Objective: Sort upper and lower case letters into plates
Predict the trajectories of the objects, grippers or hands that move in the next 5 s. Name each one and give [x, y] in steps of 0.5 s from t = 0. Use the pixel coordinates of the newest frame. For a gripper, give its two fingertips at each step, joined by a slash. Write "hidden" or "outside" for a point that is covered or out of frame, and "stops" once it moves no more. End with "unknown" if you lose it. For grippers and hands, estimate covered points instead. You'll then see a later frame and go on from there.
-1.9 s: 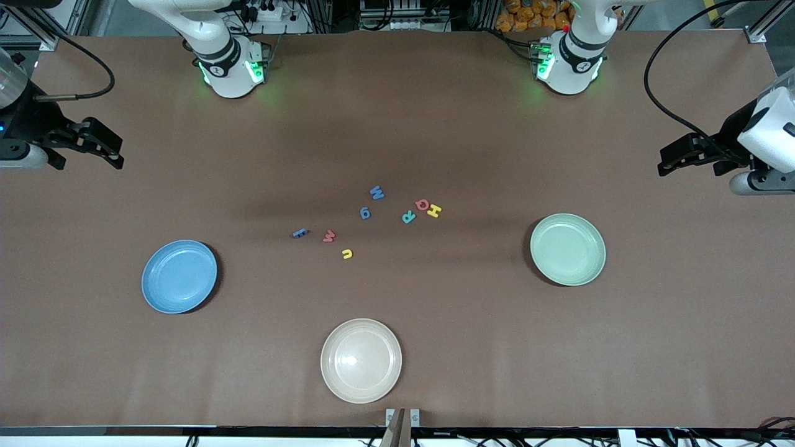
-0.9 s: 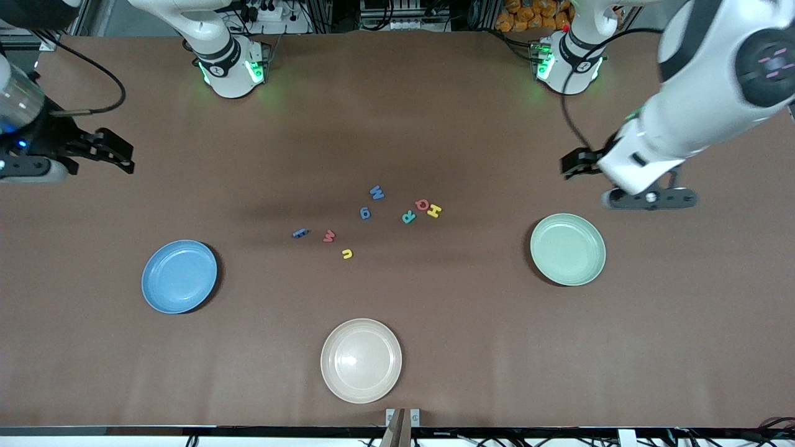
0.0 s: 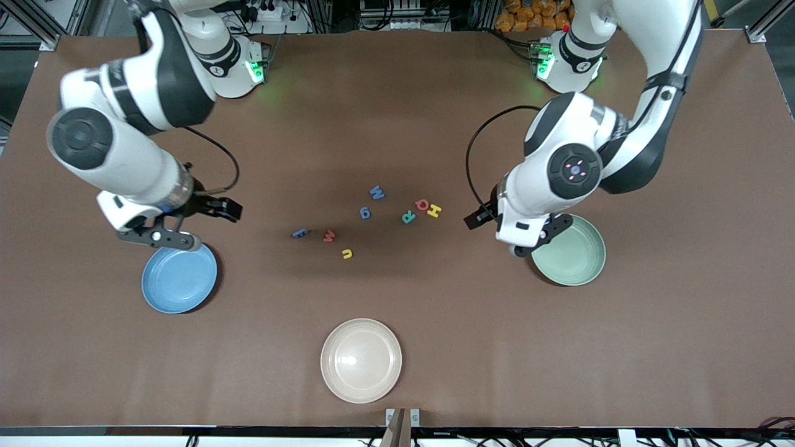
yellow letter H: [434, 210] [434, 210] [434, 210] hidden hidden hidden hidden hidden hidden hidden [503, 240]
robot's left gripper: [473, 219]/[506, 198] [445, 232]/[469, 207] [436, 227]/[457, 202] [422, 223]/[441, 200] [423, 223]/[442, 201] [424, 222]/[438, 205] [426, 220]/[437, 207] [428, 217]/[436, 207] [428, 217]/[435, 209] [445, 227]/[451, 218] [480, 240]/[488, 232]
robot's right gripper: [191, 211]/[233, 217] [235, 218]/[268, 236] [253, 210]/[276, 235] [286, 207]/[306, 230] [289, 213]/[307, 236] [289, 218]/[306, 241] [290, 219]/[307, 242] [297, 229]/[305, 239] [301, 234]/[302, 237] [287, 242]/[289, 244] [234, 259]/[236, 261]

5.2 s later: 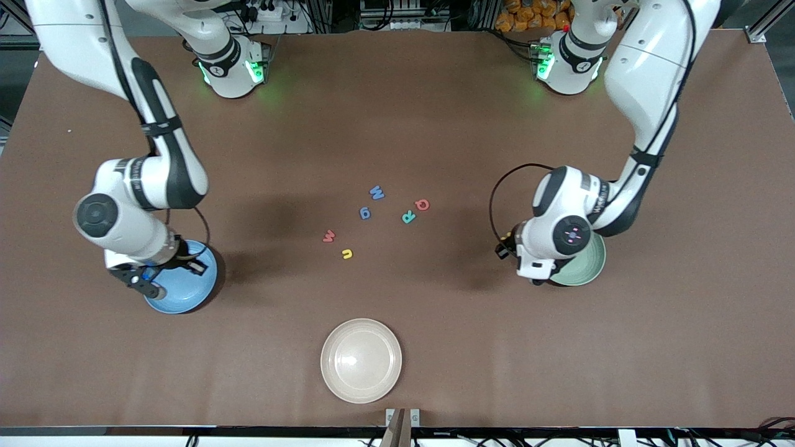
yellow letter H: [503, 240] hidden hidden hidden [548, 241] stops
robot's left gripper: [505, 243]/[513, 236] [543, 241]/[553, 235] [542, 241]/[562, 230] [501, 241]/[528, 223] [445, 236]/[465, 212] [428, 229]/[441, 201] [419, 221]/[428, 193] [419, 217]/[428, 190] [420, 213]/[427, 194] stops
robot's right gripper: [196, 267]/[199, 268] [160, 266]/[175, 273] [179, 259]/[211, 271] [263, 248]/[295, 257] [318, 232]/[351, 230] [340, 228]/[371, 221] [345, 223]/[375, 214] [347, 221]/[376, 213] [355, 219]/[371, 215] [358, 215]/[367, 213] [315, 238]/[325, 237]

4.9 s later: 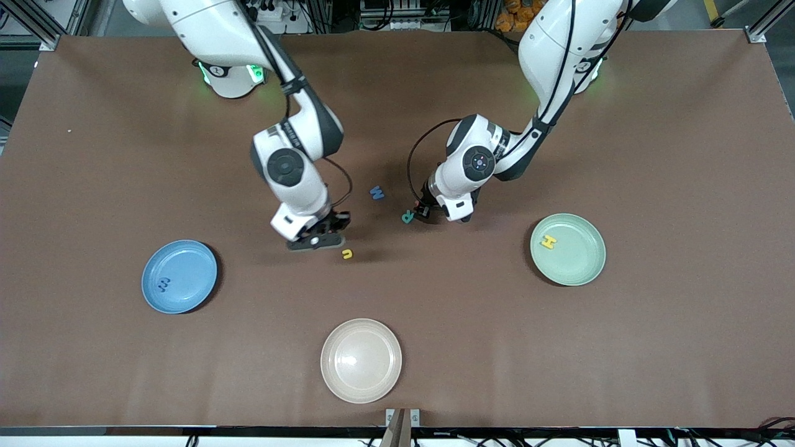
red letter Q: hidden hidden hidden hidden hidden hidden hidden [494, 210] [541, 219] [575, 228] [574, 236]
robot's left gripper: [417, 210]/[423, 193] [417, 207]/[421, 195] [417, 206]/[421, 195] [416, 206]/[420, 196] [416, 206]/[420, 196] [415, 207]/[419, 197] [428, 210]/[433, 200] [493, 213]/[501, 204] [554, 217]/[563, 209] [572, 227]/[582, 221] [563, 234]/[586, 221]
robot's right gripper: [323, 235]/[333, 233] [228, 262]/[238, 261] [160, 266]/[175, 264] [168, 267]/[204, 261] [233, 256]/[267, 255] [291, 240]/[323, 244] [311, 235]/[342, 240] [316, 231]/[346, 237] [315, 229]/[345, 235] [316, 231]/[343, 237] [325, 235]/[336, 237]

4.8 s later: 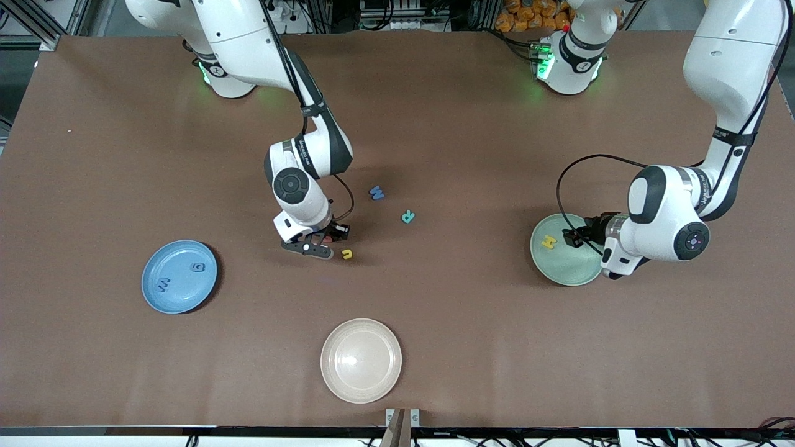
red letter w: [329, 236] [321, 244] [252, 264] [207, 264] [164, 264] hidden [165, 264] stops
robot's left gripper: [567, 232]/[585, 222] [536, 239]/[561, 220] [470, 243]/[491, 218] [419, 240]/[441, 217] [392, 235]/[414, 214] [394, 234]/[413, 216] [390, 228]/[408, 210] [394, 226]/[412, 207] [394, 224]/[412, 206] stops
robot's right gripper: [323, 234]/[338, 237] [317, 242]/[325, 244] [250, 261]/[260, 262] [156, 269]/[166, 267] [142, 270]/[171, 264] [178, 269]/[213, 266] [229, 263]/[262, 268] [273, 251]/[299, 269] [311, 243]/[329, 269] [317, 241]/[331, 270] [328, 240]/[341, 268]

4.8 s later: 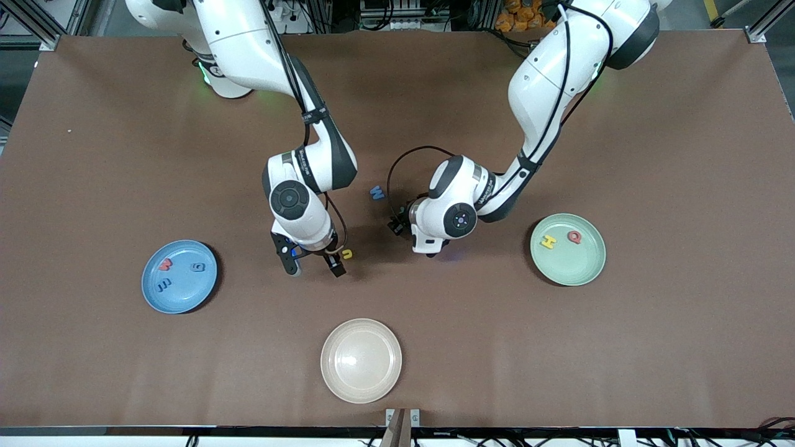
teal letter R: hidden hidden hidden [402, 214] [402, 214] [403, 214] [411, 214] [440, 212] [462, 211] hidden hidden
robot's left gripper: [394, 219]/[408, 205] [396, 222]/[411, 207] [396, 221]/[409, 208] [397, 220]/[407, 209] [397, 219]/[406, 210] [398, 219]/[407, 210] [402, 220]/[411, 211] [430, 217]/[440, 208] [481, 219]/[494, 212] [536, 230]/[549, 226] [550, 235]/[565, 232]
robot's right gripper: [326, 240]/[339, 268] [331, 238]/[345, 266] [335, 240]/[347, 268] [340, 237]/[352, 264] [342, 239]/[355, 266] [346, 246]/[354, 262] [346, 253]/[350, 260] [300, 269]/[306, 276] [225, 280]/[232, 287] [206, 274]/[214, 280] [180, 270]/[188, 275]

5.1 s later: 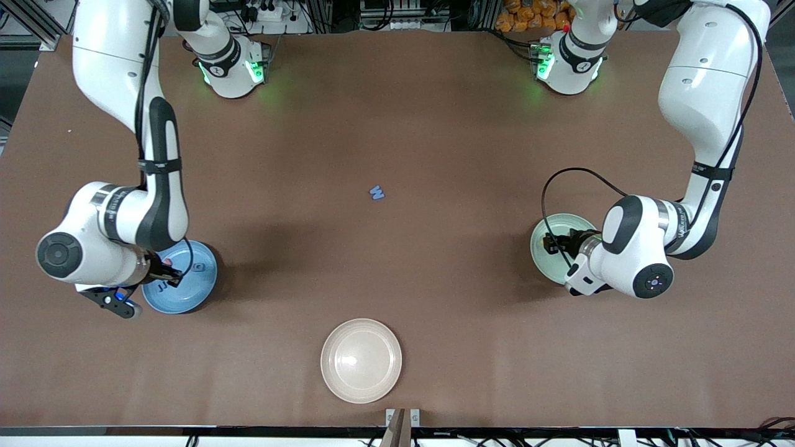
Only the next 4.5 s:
robot's left gripper: [549, 236]/[569, 232] [527, 239]/[558, 231] [458, 238]/[486, 223] [431, 246]/[453, 224] [391, 240]/[410, 216] [370, 220]/[394, 202] [368, 204]/[395, 193] [364, 198]/[390, 186] [365, 199]/[385, 187] [367, 198]/[380, 190]
robot's right gripper: [169, 269]/[177, 274] [149, 264]/[166, 272] [139, 261]/[173, 269] [127, 250]/[161, 253] [116, 235]/[151, 238] [112, 212]/[153, 211] [75, 191]/[122, 189] [36, 168]/[90, 159] stops

